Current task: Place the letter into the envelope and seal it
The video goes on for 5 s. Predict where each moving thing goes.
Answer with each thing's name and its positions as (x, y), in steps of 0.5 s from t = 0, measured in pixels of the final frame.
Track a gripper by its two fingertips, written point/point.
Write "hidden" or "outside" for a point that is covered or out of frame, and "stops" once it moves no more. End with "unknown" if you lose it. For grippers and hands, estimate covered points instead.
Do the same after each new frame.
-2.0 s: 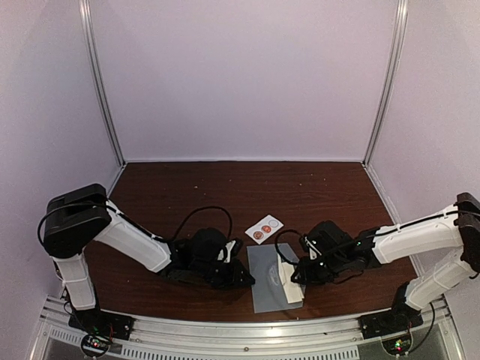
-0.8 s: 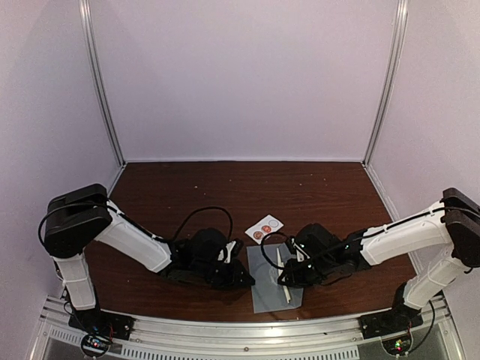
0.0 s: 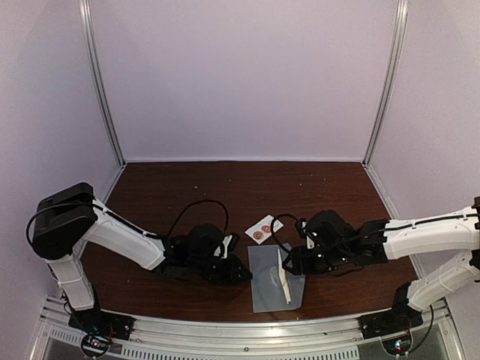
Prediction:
robot's left gripper: (248, 277)/(252, 276) (259, 265)/(262, 265) (262, 274)/(264, 274) (262, 277)/(263, 276) (262, 277)/(263, 277) (261, 277)/(263, 277) (261, 278)/(262, 277) (251, 253)/(255, 253) (254, 219)/(256, 219) (249, 231)/(250, 231) (252, 231)/(253, 231)
robot's right gripper: (284, 265)/(296, 265) (314, 254)/(324, 255) (310, 266)/(317, 266) (293, 270)/(296, 270) (269, 276)/(271, 276) (270, 282)/(272, 282) (277, 284)/(279, 284) (276, 267)/(281, 267) (271, 240)/(277, 240) (263, 234)/(269, 235) (260, 229)/(265, 230)

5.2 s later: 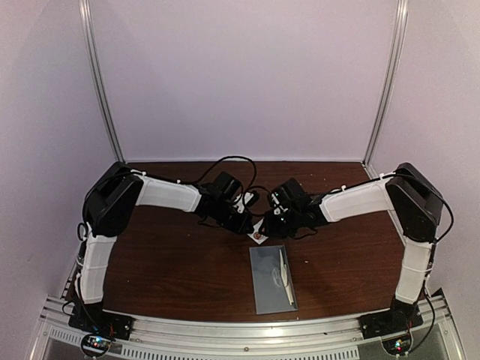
grey envelope: (273, 281) (273, 281) (273, 281) (273, 281) (273, 281) (273, 281) (273, 281) (273, 281) (272, 281) (269, 283) (264, 286)
round orange seal sticker: (258, 235) (258, 235) (258, 235) (257, 233) (258, 228) (269, 220) (310, 220) (318, 228) (313, 237) (294, 257) (272, 278)
robot's left gripper: (252, 231)/(253, 231) (253, 231)/(253, 231) (253, 231)/(253, 231) (253, 230)/(253, 230) (253, 230)/(253, 230) (245, 225)/(246, 225) (275, 208)/(277, 208) (299, 243)/(301, 244) (284, 263)/(285, 265) (278, 267)/(279, 268) (270, 269)/(271, 269)
robot's right gripper: (260, 231)/(265, 232) (259, 234)/(264, 235) (260, 234)/(261, 234) (259, 231)/(259, 231) (259, 228)/(259, 228) (272, 213)/(272, 213) (315, 222)/(315, 222) (321, 227)/(321, 227) (316, 233)/(316, 233) (297, 261)/(297, 261) (274, 278)/(274, 278)

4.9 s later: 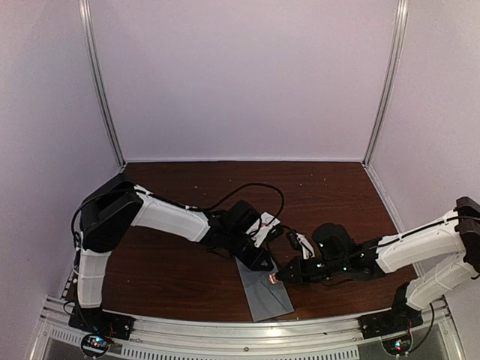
round orange seal sticker: (273, 278) (263, 277) (260, 280) (259, 283) stops
robot's left gripper: (271, 268)/(272, 269) (269, 271)/(270, 271) (269, 271)/(269, 271) (268, 270)/(269, 271) (268, 270)/(268, 271) (267, 270)/(268, 271) (266, 265)/(266, 265) (247, 265)/(247, 266) (254, 272)/(254, 272) (259, 278)/(259, 278) (257, 282)/(257, 282)
robot's right gripper: (276, 277)/(276, 277) (266, 276)/(266, 276) (262, 279)/(262, 279) (261, 283)/(261, 283) stops

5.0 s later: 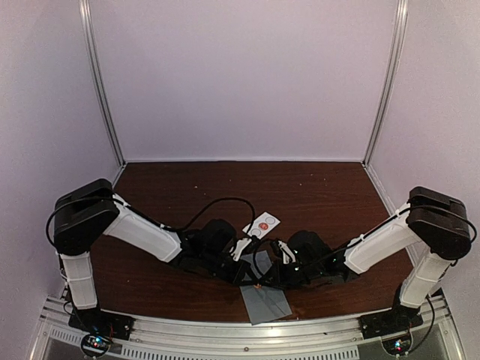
robot's left gripper: (257, 282)/(257, 282) (258, 283)/(258, 283) (260, 284)/(260, 284) (261, 284)/(261, 284) (266, 283)/(266, 283) (270, 283)/(270, 283) (269, 285)/(269, 285) (268, 288)/(268, 288) (270, 288)/(270, 288) (264, 289)/(264, 289) (257, 285)/(257, 285)
robot's right gripper: (260, 283)/(260, 283) (262, 282)/(266, 282) (266, 281)/(271, 282) (271, 283)/(273, 283) stops

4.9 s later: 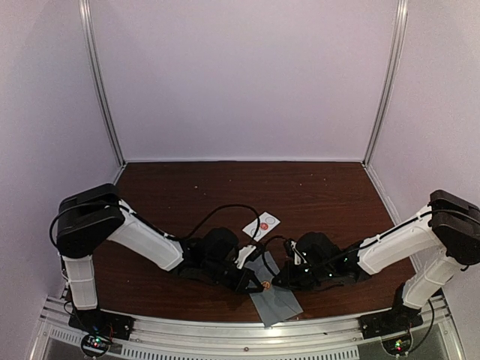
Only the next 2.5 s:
robot's left gripper: (262, 289)/(262, 289) (232, 242)/(243, 245) (224, 195)/(241, 197) (115, 186)/(133, 179) (89, 203)/(113, 196) (88, 200)/(112, 193)
robot's right gripper: (273, 282)/(273, 282) (268, 265)/(281, 267) (272, 207)/(296, 209) (353, 180)/(374, 190) (376, 192)/(398, 201) (378, 186)/(400, 194)

